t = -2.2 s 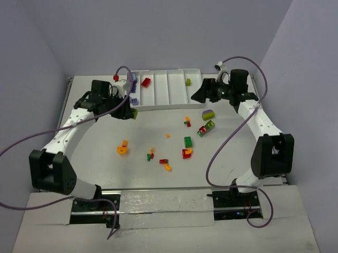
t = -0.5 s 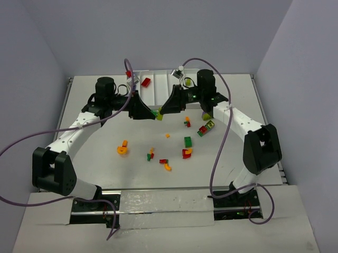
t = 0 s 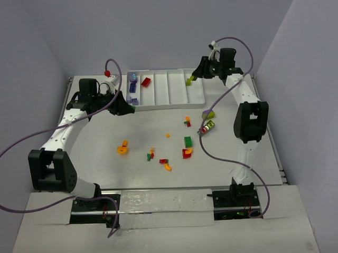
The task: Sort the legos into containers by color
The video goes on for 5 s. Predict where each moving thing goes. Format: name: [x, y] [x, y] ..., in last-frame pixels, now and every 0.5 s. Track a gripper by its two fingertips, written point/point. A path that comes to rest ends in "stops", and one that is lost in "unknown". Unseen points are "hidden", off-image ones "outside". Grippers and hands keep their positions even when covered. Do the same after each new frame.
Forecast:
small green square brick: [133, 109] [130, 99] hidden hidden hidden [162, 79] [162, 87] stops
robot's left gripper: [131, 109]/[134, 110] [127, 99]/[132, 100] [147, 74]/[151, 75] [157, 79]/[161, 80] [153, 72]/[165, 74] [152, 57]/[165, 60] [152, 64]/[165, 67] [139, 72]/[149, 78] [138, 97]/[147, 101] [134, 103]/[144, 106] [132, 102]/[142, 105]
robot's right gripper: [192, 74]/[196, 74] [194, 78]/[200, 78] [189, 78]/[203, 78] [203, 79]/[219, 78] [202, 90]/[218, 88] [205, 101]/[220, 98] [205, 103]/[220, 99] [210, 117]/[218, 112] [202, 125]/[211, 118] [186, 135]/[195, 129] [182, 143]/[191, 138]

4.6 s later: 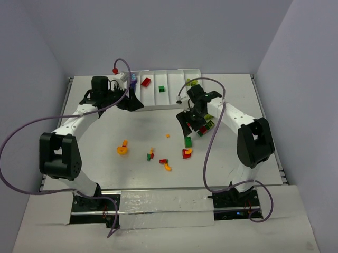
green rectangular brick: [188, 142] [188, 142] [180, 128] [172, 114] [167, 109] [166, 109] [167, 108] [168, 107] [166, 102] [164, 97] [162, 96]
lime rounded brick: hidden hidden hidden [165, 112] [163, 111] [161, 110] [162, 109] [161, 108] [152, 106] [143, 104] [136, 101]
robot's left gripper: [134, 102]/[143, 105] [132, 102]/[142, 105] [132, 103]/[142, 106] [143, 113]/[146, 115] [157, 109]/[157, 112] [162, 108]/[161, 110] [163, 109]/[162, 109] [160, 108]/[160, 108] [144, 107]/[145, 107] [135, 102]/[137, 102] [134, 101]/[136, 101]
robot's right gripper: [185, 136]/[194, 131] [183, 143]/[191, 139] [186, 143]/[191, 141] [173, 117]/[176, 115] [164, 109]/[166, 108] [164, 110]/[166, 109] [164, 110]/[166, 109] [169, 107]/[170, 106] [173, 89]/[176, 88] [160, 97]/[164, 96] [157, 94]/[167, 92]

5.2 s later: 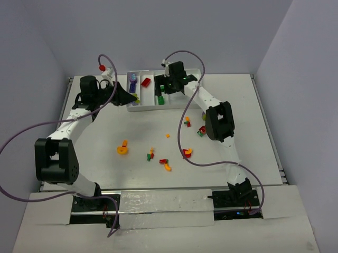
lime rounded brick: [136, 98] [164, 80] [186, 87] [194, 88] [196, 90] [196, 90] [196, 90] [196, 90] hidden hidden hidden
small red brick: [203, 129] [203, 129] [203, 129] [203, 129] [203, 129] hidden hidden hidden hidden [182, 103] [177, 99]
lime square brick: hidden [210, 124] [210, 124] [210, 124] [210, 124] [210, 124] hidden [210, 124] hidden [192, 108] [184, 107]
long green plate: [203, 131] [203, 131] [203, 131] [203, 131] [203, 131] [203, 131] [203, 131] hidden hidden [181, 105] [175, 101]
light purple curved brick: hidden hidden hidden hidden hidden hidden hidden hidden hidden [187, 110] [179, 107]
robot's left gripper: [134, 97]/[136, 98] [162, 79]/[165, 80] [184, 86]/[187, 87] [186, 83]/[192, 85] [185, 84]/[191, 87] [135, 70]/[142, 75] [135, 90]/[141, 93] [134, 92]/[140, 95] [133, 95]/[139, 97] [136, 101]/[141, 103] [156, 108]/[157, 111]
robot's right gripper: [155, 94]/[169, 91] [196, 76]/[211, 78] [225, 92]/[241, 95] [221, 101]/[237, 102] [203, 119]/[213, 108] [205, 134]/[202, 120] [207, 135]/[201, 121] [205, 135]/[200, 126] [203, 132]/[201, 127] [181, 107]/[182, 101] [170, 104]/[171, 103]

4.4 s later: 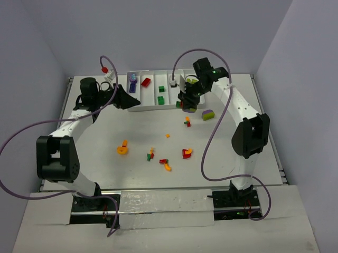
small red brick: [183, 104] [178, 100] [173, 95] [168, 92] [167, 94] [167, 94] [175, 81] [158, 87] hidden [147, 100] hidden
lime square brick: [193, 109] [185, 107] [178, 106] [172, 105] [170, 107] [169, 108] [154, 110] [130, 105] [125, 105] [125, 105] [129, 110]
long green plate: [182, 105] [176, 101] [170, 98] [165, 94] [163, 96] [162, 97] [147, 100] [120, 97] [115, 97] [115, 98] [120, 101]
light purple curved brick: [189, 110] [180, 108] [172, 105] [166, 103] [165, 105] [163, 107] [149, 109] [124, 105] [120, 105] [119, 105] [124, 110]
robot's left gripper: [135, 100]/[140, 102] [153, 108]/[155, 111] [160, 105]/[161, 107] [164, 101]/[165, 103] [167, 100]/[167, 101] [166, 101]/[166, 102] [154, 108]/[155, 108] [121, 99]/[123, 99] [118, 101]/[120, 101] [118, 101]/[120, 101] [121, 105]/[122, 105]
robot's right gripper: [183, 108]/[184, 103] [171, 104]/[172, 103] [167, 94]/[168, 94] [166, 95]/[166, 94] [164, 97]/[165, 97] [165, 97]/[166, 97] [176, 89]/[178, 89] [157, 87]/[161, 86] [145, 96]/[150, 95] [139, 96]/[150, 92] [146, 95]/[150, 92]

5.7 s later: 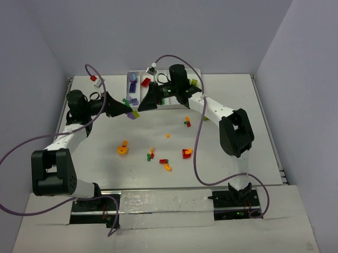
lime square brick: [136, 114] [139, 114] [146, 111] [175, 96] [193, 93] [198, 97] [198, 97] hidden hidden hidden hidden
long green plate: [127, 104] [131, 104] [131, 105] [131, 108] [132, 104] [136, 107] [148, 116] [151, 120] stops
light purple curved brick: [130, 113] [134, 114] [134, 115] [133, 117] [133, 113] [137, 117] [146, 126] [149, 130] stops
robot's left gripper: [131, 107]/[131, 108] [134, 108]/[135, 108] [134, 108]/[135, 109] [134, 112]/[135, 112] [134, 107]/[135, 108] [137, 110]/[139, 111] [150, 121]/[150, 123] [153, 123]/[153, 126] stops
robot's right gripper: [137, 110]/[138, 107] [137, 115]/[138, 112] [138, 113]/[138, 112] [176, 90]/[178, 89] [191, 94]/[195, 93] [186, 96]/[196, 93] [157, 95]/[161, 92] [151, 109]/[152, 107] [149, 119]/[150, 116] stops

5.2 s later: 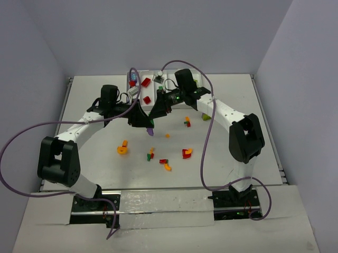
long green plate: [152, 120] [153, 118] [153, 118] [159, 113] [166, 107] [168, 106] [169, 98] [166, 94] [164, 95] [165, 98] [165, 99]
light purple curved brick: [149, 129] [151, 126] [151, 125] [141, 105] [132, 87] [131, 87] [135, 92] stops
robot's left gripper: [153, 123]/[153, 125] [151, 122]/[152, 126] [151, 122]/[151, 124] [138, 116]/[139, 117] [129, 87]/[133, 87] [128, 87]/[132, 86] [124, 83]/[136, 82] [113, 75]/[127, 74] [110, 81]/[125, 81] [112, 95]/[126, 98] [113, 97]/[127, 100]
robot's right gripper: [148, 118]/[148, 116] [149, 115]/[150, 113] [149, 113]/[150, 112] [159, 106]/[160, 105] [164, 103]/[166, 101] [165, 101]/[167, 100] [166, 93]/[170, 92] [162, 89]/[167, 88] [159, 94]/[164, 93] [160, 99]/[171, 96] [197, 106]/[213, 102]

